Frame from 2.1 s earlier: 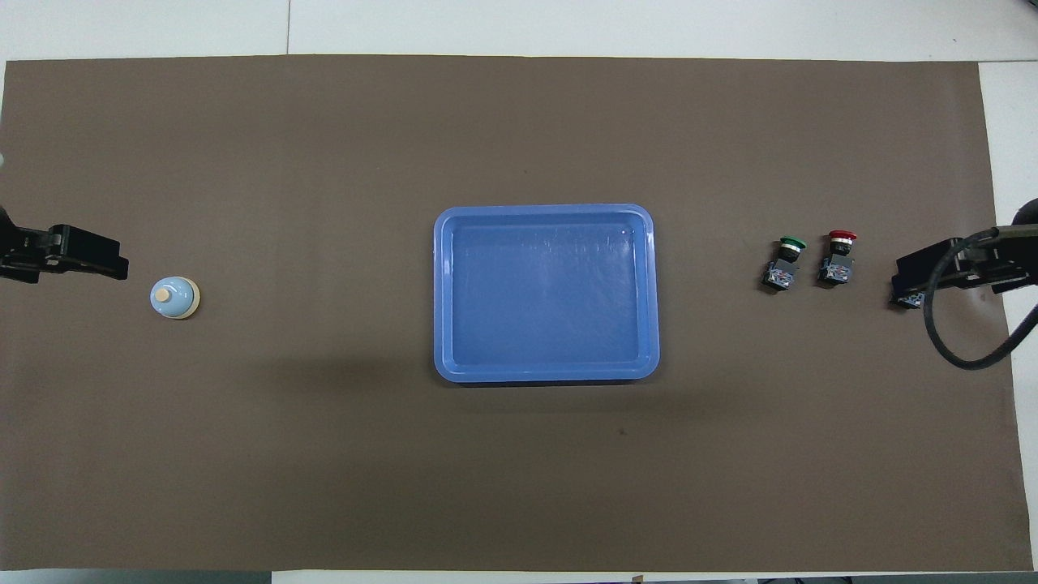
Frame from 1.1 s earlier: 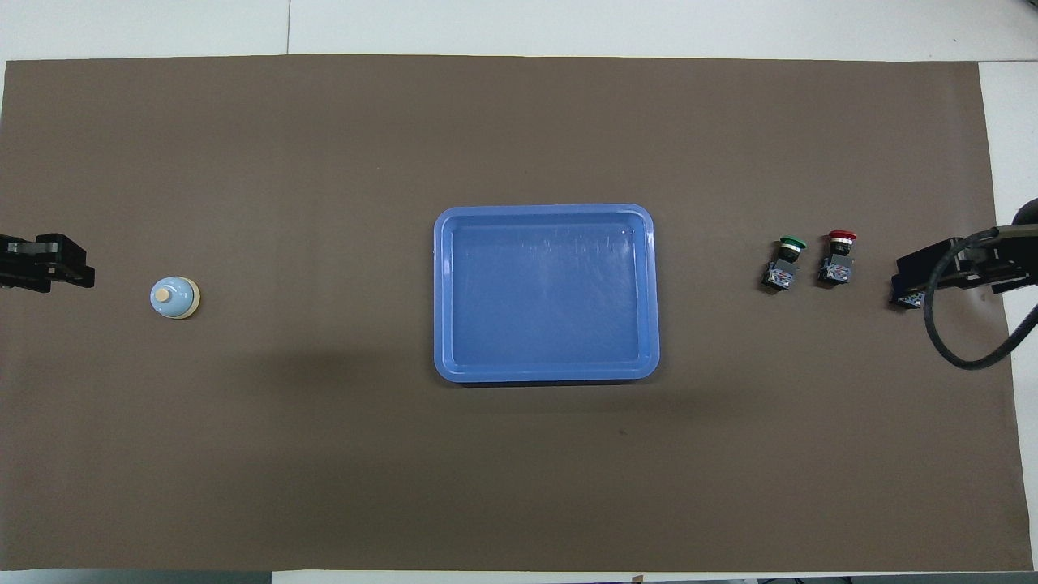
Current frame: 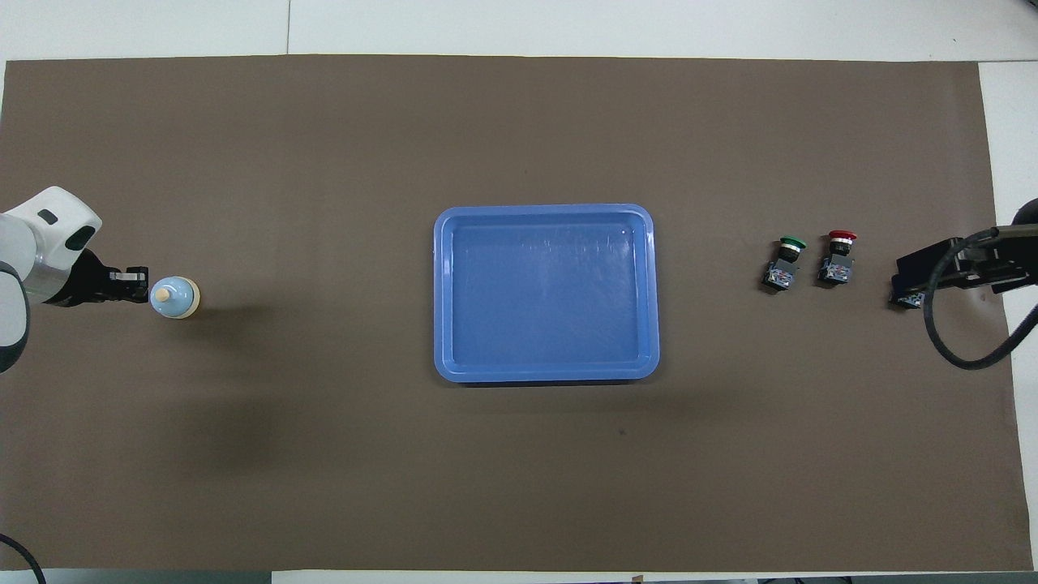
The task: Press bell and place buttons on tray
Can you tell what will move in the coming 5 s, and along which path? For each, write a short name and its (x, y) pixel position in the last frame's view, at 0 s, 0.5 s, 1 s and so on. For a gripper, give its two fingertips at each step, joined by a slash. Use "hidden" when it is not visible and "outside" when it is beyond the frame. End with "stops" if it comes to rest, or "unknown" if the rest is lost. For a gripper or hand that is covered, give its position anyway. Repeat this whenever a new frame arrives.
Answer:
robot's left gripper: (139, 294)/(139, 294) (158, 297)/(158, 297) (154, 290)/(153, 290) (135, 263)/(99, 266) (119, 253)/(41, 262) (140, 261)/(62, 272) (157, 286)/(81, 295) (144, 289)/(65, 299) (146, 289)/(67, 298) (147, 288)/(67, 297) (141, 278)/(59, 287)
robot's right gripper: (995, 281)/(902, 285) (995, 281)/(902, 285) (995, 281)/(902, 285) (995, 281)/(902, 285) (999, 283)/(906, 287) (947, 288)/(866, 289) (869, 289)/(801, 279) (832, 282)/(773, 266) (813, 280)/(759, 262) (791, 272)/(766, 263) (773, 256)/(747, 250)

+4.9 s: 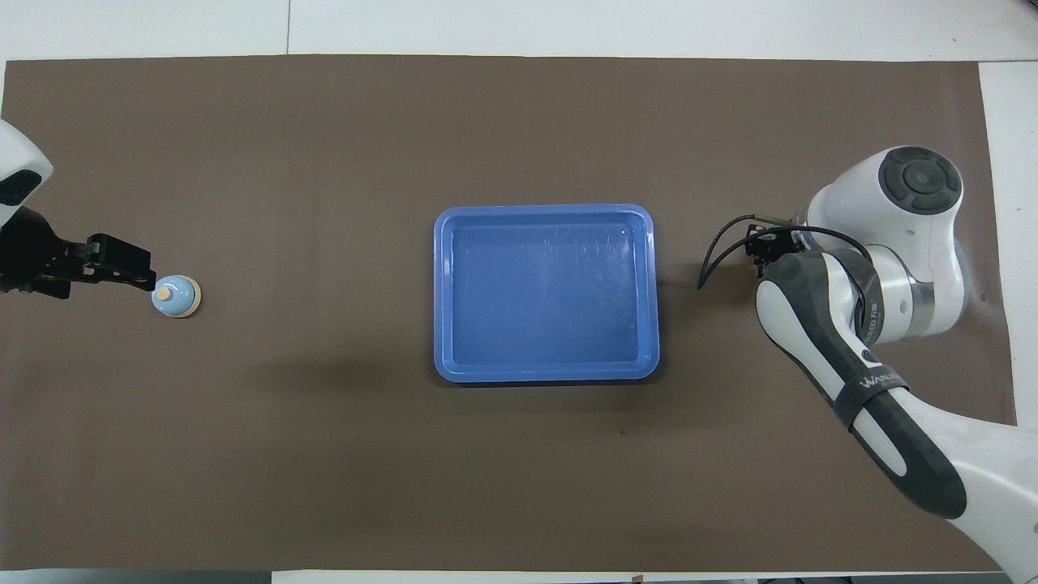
red push button: hidden hidden (837, 258) (837, 258) (837, 258) hidden (837, 258) (837, 258) (837, 258) (813, 249) (750, 226)
robot's right gripper: (784, 263)/(759, 256) (689, 257)/(662, 253) (618, 281)/(593, 277) (616, 288)/(592, 283) (622, 295)/(579, 284) (733, 258)/(669, 242) (871, 247)/(808, 238) (878, 274)/(820, 265) (861, 269)/(814, 262) (842, 266)/(817, 263) (767, 239)/(740, 238)

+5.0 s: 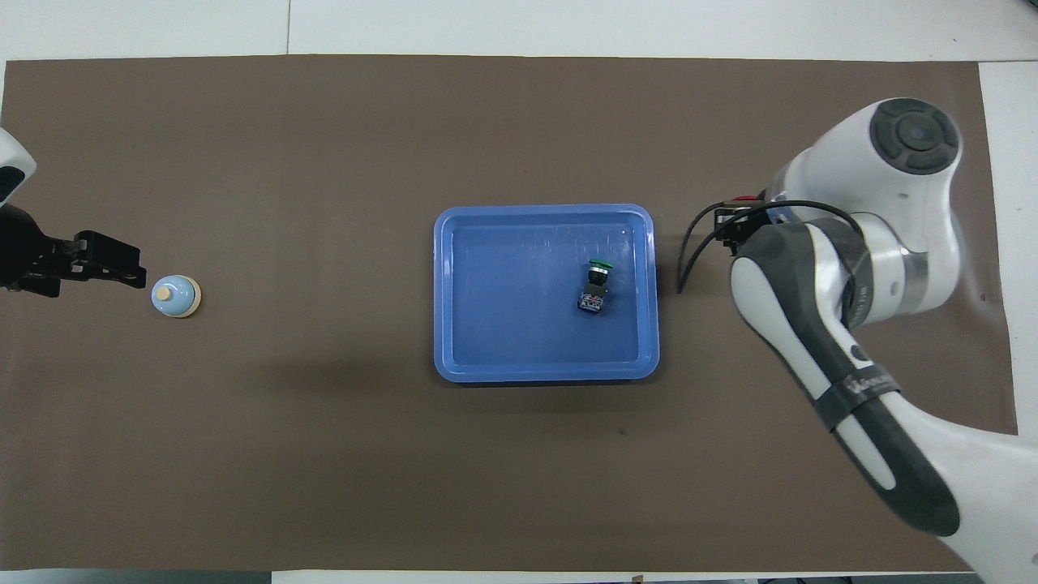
red push button: (744, 224) hidden hidden hidden (543, 302) stops
yellow push button: hidden (913, 282) (913, 282) (913, 282) (913, 282) (913, 282) (913, 282) (913, 282) (910, 281) (887, 269) (853, 248)
robot's right gripper: (753, 239)/(726, 238) (590, 289)/(563, 287) (555, 303)/(530, 301) (557, 311)/(531, 308) (600, 294)/(541, 283) (771, 239)/(706, 230) (945, 253)/(882, 250) (951, 274)/(892, 270) (923, 278)/(884, 275) (902, 275)/(878, 274) (814, 246)/(787, 243)

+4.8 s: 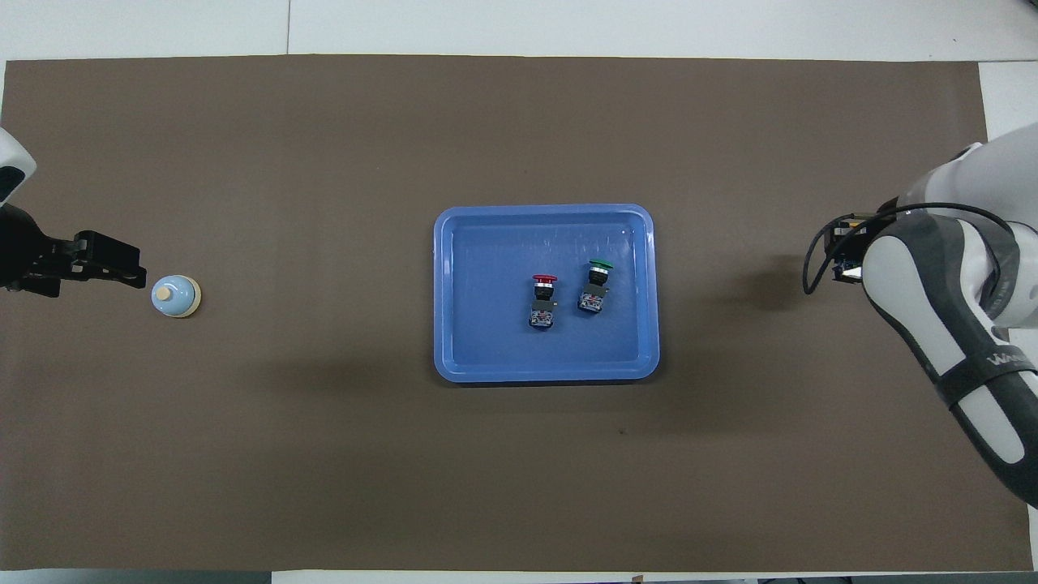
yellow push button: (853, 248) hidden hidden hidden hidden hidden (496, 308) stops
robot's right gripper: (858, 252)/(832, 250) (689, 257)/(661, 252) (537, 295)/(511, 288) (507, 297)/(483, 291) (507, 307)/(484, 302) (517, 312)/(465, 300) (583, 264)/(519, 241) (786, 229)/(708, 225) (948, 262)/(858, 265) (987, 286)/(891, 289) (1002, 285)/(903, 288)

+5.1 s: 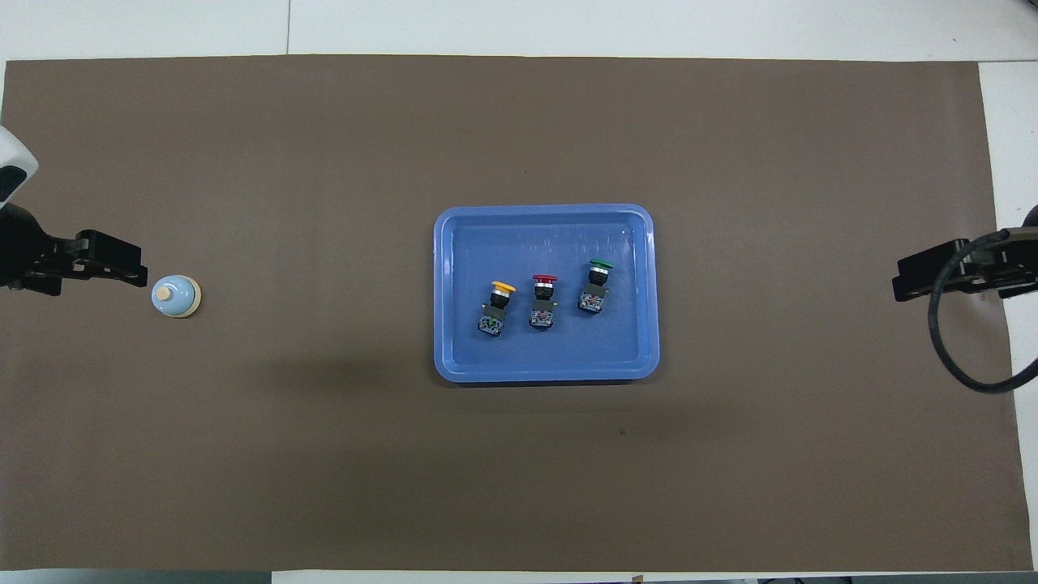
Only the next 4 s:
robot's left gripper: (134, 275)/(53, 285) (100, 272)/(65, 280) (143, 277)/(143, 277) (161, 295)/(160, 295) (158, 285)/(147, 286) (128, 307)/(53, 315) (103, 294)/(23, 302) (132, 273)/(51, 275) (129, 274)/(48, 277)

